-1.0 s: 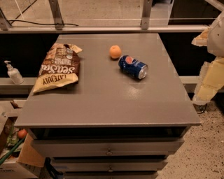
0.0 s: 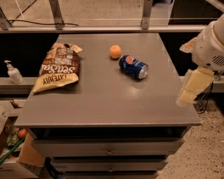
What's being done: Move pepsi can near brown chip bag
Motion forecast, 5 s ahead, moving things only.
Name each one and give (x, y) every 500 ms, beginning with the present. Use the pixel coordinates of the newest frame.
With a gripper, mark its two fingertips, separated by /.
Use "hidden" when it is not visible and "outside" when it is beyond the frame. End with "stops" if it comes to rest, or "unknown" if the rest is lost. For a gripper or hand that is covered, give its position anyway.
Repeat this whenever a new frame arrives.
blue pepsi can: (133, 67) (133, 67) (133, 67) (133, 67) (133, 67) (131, 67) (121, 66) (109, 65) (94, 65) (88, 71) (85, 74)
robot gripper: (181, 104)/(181, 49) (158, 95)/(163, 48) (140, 84)/(149, 43) (130, 79)/(141, 45) (127, 76)/(136, 52) (124, 73)/(132, 57) (115, 71)/(122, 55) (103, 69)/(109, 53) (89, 70)/(95, 53) (82, 76)/(87, 60) (79, 79)/(83, 63)

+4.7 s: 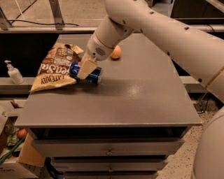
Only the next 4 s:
blue pepsi can: (86, 73) (84, 75) (83, 76) (84, 76) (86, 77) stops
robot gripper: (80, 78)/(85, 62) (78, 80)/(83, 64) (78, 81)/(82, 64) (78, 83)/(82, 61) (79, 85)/(84, 56) (84, 84)/(90, 52) (98, 78)/(105, 47) (114, 72)/(121, 44) (128, 68)/(136, 41)

